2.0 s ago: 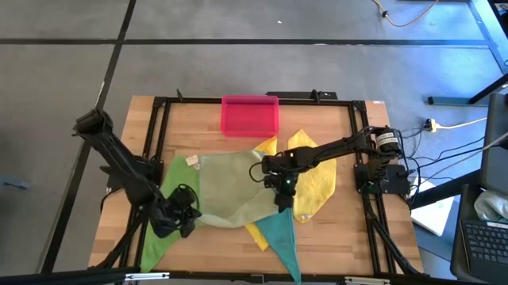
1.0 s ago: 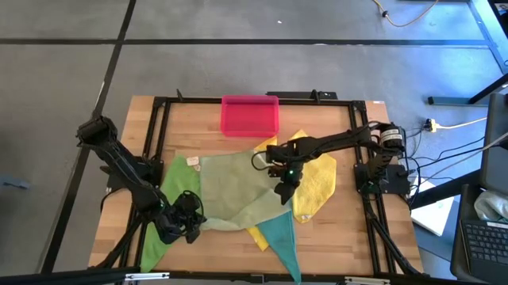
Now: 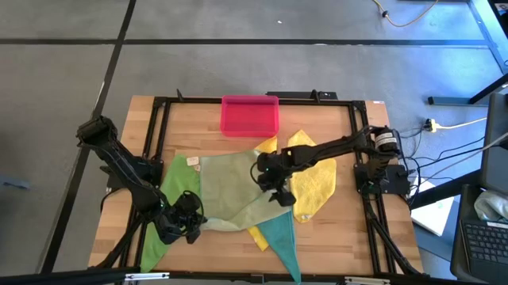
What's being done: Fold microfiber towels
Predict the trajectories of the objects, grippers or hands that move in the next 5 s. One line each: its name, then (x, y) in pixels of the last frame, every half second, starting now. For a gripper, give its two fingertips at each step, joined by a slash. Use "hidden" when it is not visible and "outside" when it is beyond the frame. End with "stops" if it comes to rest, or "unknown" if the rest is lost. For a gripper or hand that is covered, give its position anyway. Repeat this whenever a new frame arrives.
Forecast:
pale green microfiber towel: (240, 190) (240, 190) (240, 191) (239, 191) (235, 187) (229, 163) (229, 139) (222, 126) (219, 133) (220, 138) (229, 156)
robot's left gripper: (207, 221)/(207, 221) (207, 222)/(207, 222) (207, 222)/(207, 222) (202, 232)/(202, 232) (191, 222)/(191, 222) (178, 165)/(178, 165) (178, 134)/(178, 134) (168, 108)/(168, 108) (174, 132)/(174, 132) (169, 119)/(169, 119) (174, 140)/(174, 140)
robot's right gripper: (270, 201)/(265, 191) (275, 201)/(271, 193) (280, 205)/(279, 201) (282, 210)/(282, 210) (275, 195)/(275, 195) (254, 128)/(254, 128) (263, 102)/(263, 101) (261, 93)/(261, 92) (265, 132)/(265, 132) (262, 116)/(262, 115) (279, 142)/(279, 142)

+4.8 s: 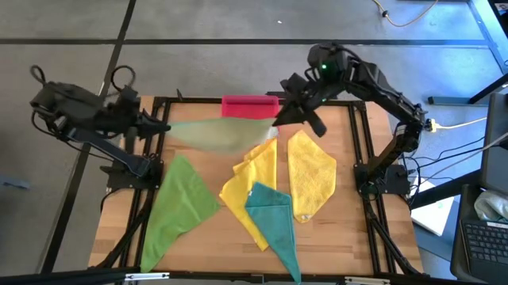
pale green microfiber towel: (222, 133) (239, 190) (235, 196) (225, 183) (225, 184) (225, 193) (224, 190) (225, 177) (225, 177) (225, 186) (225, 191)
robot's left gripper: (172, 130)/(172, 130) (187, 191)/(187, 191) (182, 156)/(182, 156) (183, 154)/(183, 154) (181, 162)/(181, 162) (184, 179)/(184, 179) (183, 161)/(183, 161) (177, 138)/(177, 138) (184, 148)/(184, 148) (184, 163)/(184, 163) (182, 182)/(182, 182)
robot's right gripper: (273, 127)/(273, 127) (290, 178)/(289, 177) (289, 159)/(289, 159) (273, 155)/(273, 155) (264, 157)/(264, 157) (269, 187)/(269, 186) (267, 176)/(267, 175) (264, 140)/(264, 140) (265, 141)/(265, 140) (264, 172)/(264, 172) (267, 191)/(267, 191)

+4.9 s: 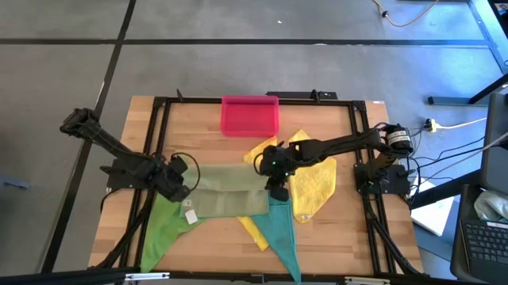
robot's left gripper: (183, 180)/(183, 180) (182, 189)/(182, 189) (184, 197)/(184, 197) (184, 200)/(184, 200) (185, 204)/(185, 204) (184, 204)/(185, 206) (177, 197)/(180, 201) (179, 171)/(183, 175) (191, 170)/(194, 175) (189, 149)/(192, 153) (188, 161)/(189, 162)
robot's right gripper: (266, 189)/(266, 189) (269, 197)/(269, 196) (269, 200)/(269, 198) (268, 202)/(268, 199) (270, 207)/(270, 207) (271, 205)/(271, 202) (270, 197)/(271, 190) (266, 173)/(267, 169) (266, 176)/(266, 172) (266, 181)/(267, 178) (267, 186)/(268, 182)

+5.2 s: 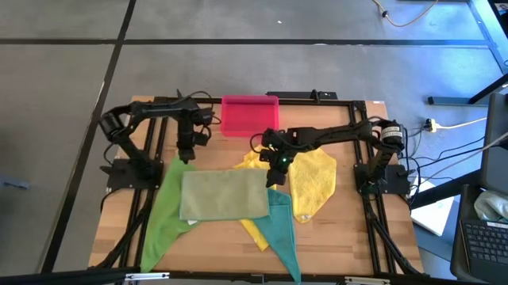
pale green microfiber towel: (225, 195) (225, 195) (225, 195) (225, 195) (224, 194) (225, 194) (227, 194) (228, 194) (230, 194) (234, 194) (239, 194)
robot's left gripper: (185, 162)/(185, 164) (184, 167)/(185, 170) (190, 170)/(189, 174) (188, 172)/(187, 177) (187, 177)/(186, 181) (188, 175)/(188, 175) (197, 171)/(197, 171) (200, 174)/(200, 174) (203, 175)/(203, 175) (218, 176)/(218, 176) (231, 173)/(231, 173)
robot's right gripper: (267, 188)/(268, 184) (267, 189)/(268, 186) (266, 189)/(267, 186) (259, 190)/(261, 188) (257, 191)/(259, 189) (255, 189)/(257, 187) (250, 186)/(250, 182) (241, 174)/(239, 169) (249, 165)/(249, 159) (263, 176)/(262, 170) (275, 174)/(273, 169)

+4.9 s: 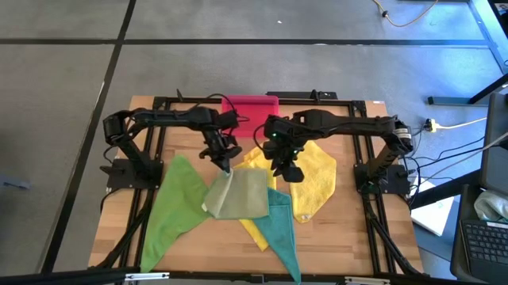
robot's left gripper: (229, 173)/(229, 173) (236, 172)/(236, 172) (242, 177)/(242, 177) (250, 172)/(250, 172) (249, 172)/(253, 173) (256, 169)/(259, 169) (251, 168)/(255, 170) (233, 154)/(236, 158) (217, 142)/(221, 148) (203, 136)/(208, 141) (202, 137)/(206, 143)
robot's right gripper: (275, 176)/(273, 170) (278, 174)/(276, 168) (280, 175)/(278, 169) (278, 174)/(277, 168) (273, 171)/(272, 165) (272, 168)/(271, 162) (269, 170)/(269, 164) (260, 171)/(260, 165) (242, 175)/(243, 170) (224, 179)/(222, 169) (227, 192)/(223, 183)

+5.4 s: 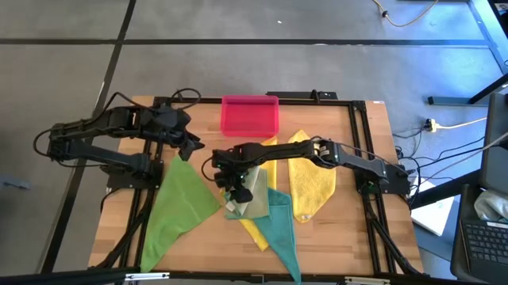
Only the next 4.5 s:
robot's right gripper: (231, 200)/(227, 192) (232, 197)/(228, 189) (236, 199)/(233, 192) (237, 197)/(236, 195) (243, 200)/(242, 199) (257, 204)/(257, 204) (264, 207)/(263, 203) (271, 206)/(271, 201) (256, 185)/(257, 179) (254, 162)/(258, 158)

